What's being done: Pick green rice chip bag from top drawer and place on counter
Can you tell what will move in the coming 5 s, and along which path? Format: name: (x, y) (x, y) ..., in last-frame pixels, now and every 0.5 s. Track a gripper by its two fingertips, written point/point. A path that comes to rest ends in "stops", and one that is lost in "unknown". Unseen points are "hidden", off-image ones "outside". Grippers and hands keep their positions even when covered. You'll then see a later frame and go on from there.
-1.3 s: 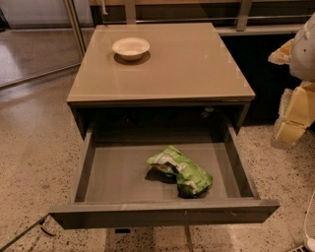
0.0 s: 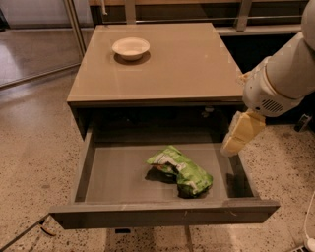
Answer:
green rice chip bag: (181, 171) (181, 171) (181, 171) (181, 171) (181, 171) (181, 171) (181, 171) (183, 170) (185, 167) (185, 160) (180, 149)
robot gripper: (227, 152)/(238, 80) (204, 164)/(214, 100) (195, 170)/(204, 110) (193, 175)/(201, 115) (185, 182)/(195, 125) (177, 187)/(189, 133) (172, 188)/(185, 138) (172, 190)/(185, 144) (175, 183)/(184, 155) (176, 171)/(181, 158) (172, 158)/(176, 146)

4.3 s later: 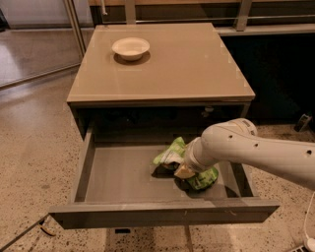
green rice chip bag: (187, 164) (182, 153) (176, 142) (173, 115) (170, 80) (170, 76) (174, 66) (177, 59) (181, 51) (178, 52) (179, 57)
robot gripper: (178, 176)/(182, 162) (174, 162)/(177, 150) (169, 149)/(173, 138) (167, 121)/(170, 111) (163, 88)/(166, 77) (164, 84)/(167, 73) (167, 77)/(170, 66) (171, 67)/(174, 57) (175, 58)/(178, 48) (172, 56)/(175, 47) (172, 60)/(176, 51)

